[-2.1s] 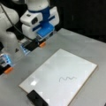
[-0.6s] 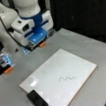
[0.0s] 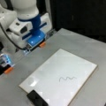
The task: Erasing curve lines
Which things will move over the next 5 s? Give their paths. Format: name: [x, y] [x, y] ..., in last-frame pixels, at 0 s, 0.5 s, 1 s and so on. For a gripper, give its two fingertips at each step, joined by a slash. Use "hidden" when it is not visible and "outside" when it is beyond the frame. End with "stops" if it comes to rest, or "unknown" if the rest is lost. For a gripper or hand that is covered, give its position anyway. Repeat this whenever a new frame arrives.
gripper: [31, 50]/[43, 41] [28, 52]/[41, 43] [27, 55]/[40, 46] [27, 56]/[40, 47] [28, 61]/[41, 52] [27, 65]/[40, 56] [24, 70]/[38, 60] [24, 73]/[38, 63] [24, 78]/[38, 68] [22, 83]/[36, 72] [23, 87]/[36, 75]

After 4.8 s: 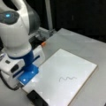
gripper: [22, 86]/[36, 74] [23, 89]/[36, 77] [24, 93]/[37, 80] [25, 97]/[38, 84] [23, 100]/[37, 88] [23, 100]/[37, 88] [24, 100]/[38, 89] [27, 101]/[41, 90] [30, 102]/[43, 91] [29, 104]/[42, 93] [29, 104]/[42, 93]

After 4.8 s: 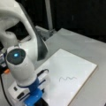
black whiteboard eraser: [38, 100] [38, 100] [38, 100] [38, 100] [38, 100] [39, 97] [39, 90] [43, 81] [47, 76] [50, 76] [52, 77]
gripper: [29, 104]/[42, 93] [29, 104]/[42, 93] [29, 104]/[42, 94] [30, 104]/[42, 95] [32, 103]/[40, 97] [33, 100]/[40, 94] [33, 89]/[41, 84] [36, 77]/[45, 74] [42, 71]/[51, 68] [44, 73]/[53, 70] [47, 74]/[55, 71]

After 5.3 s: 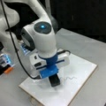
black whiteboard eraser: [53, 78] [54, 79] [54, 79] [53, 79] [53, 79] [53, 79] [54, 80] [55, 80] [59, 80] [64, 80] [67, 80]
gripper: [47, 75]/[56, 73] [49, 76]/[57, 73] [49, 76]/[57, 73] [48, 76]/[56, 74] [48, 76]/[56, 73] [48, 76]/[56, 74] [49, 77]/[57, 74] [50, 77]/[58, 75] [55, 77]/[63, 75] [59, 77]/[67, 75] [61, 77]/[69, 74]

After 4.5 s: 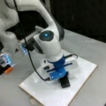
black whiteboard eraser: [64, 80] [67, 80] [71, 80] [74, 80] [76, 78] [78, 77] [81, 76] [79, 73] [68, 68] [59, 67] [49, 67]
gripper: [59, 77]/[67, 75] [61, 77]/[69, 74] [65, 77]/[73, 74] [69, 77]/[77, 74] [73, 76]/[81, 74] [74, 75]/[82, 73] [76, 73]/[84, 70] [74, 70]/[82, 68] [63, 66]/[72, 64] [54, 65]/[63, 62] [43, 66]/[51, 61]

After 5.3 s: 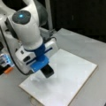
black whiteboard eraser: [44, 69] [41, 75] [40, 78] [40, 81] [39, 86] [37, 90] [36, 93] [35, 96] [36, 98] [37, 101] [37, 101]
gripper: [39, 68]/[47, 63] [35, 76]/[42, 70] [34, 79]/[41, 73] [35, 81]/[42, 75] [33, 88]/[40, 81] [31, 93]/[38, 85] [30, 95]/[37, 87] [29, 98]/[36, 91] [30, 101]/[37, 94] [31, 102]/[38, 95] [31, 102]/[38, 95]

